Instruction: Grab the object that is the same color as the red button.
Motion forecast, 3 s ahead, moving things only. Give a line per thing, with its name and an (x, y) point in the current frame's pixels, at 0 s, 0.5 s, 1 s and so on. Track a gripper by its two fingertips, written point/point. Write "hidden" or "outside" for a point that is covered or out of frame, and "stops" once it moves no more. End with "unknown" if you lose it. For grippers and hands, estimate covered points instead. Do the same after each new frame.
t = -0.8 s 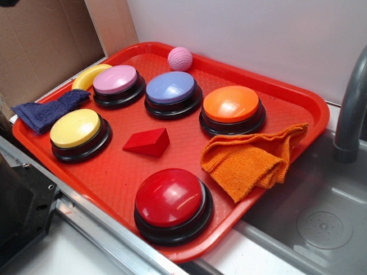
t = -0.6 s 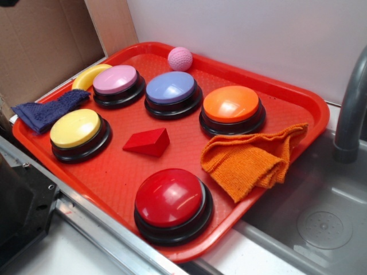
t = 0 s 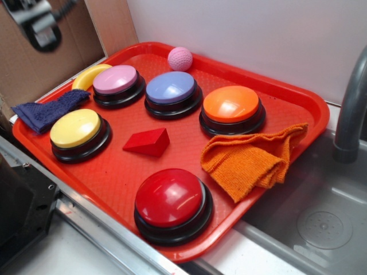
red wedge block: (149, 142) (149, 142) (149, 142) (149, 142) (149, 143) (141, 141) (132, 139)
robot's right gripper: (37, 20)/(57, 40) (107, 66)/(110, 98) (146, 99)/(144, 130) (161, 122)/(153, 152) (167, 135)/(158, 166) (166, 141)/(158, 166) (142, 117)/(143, 142)

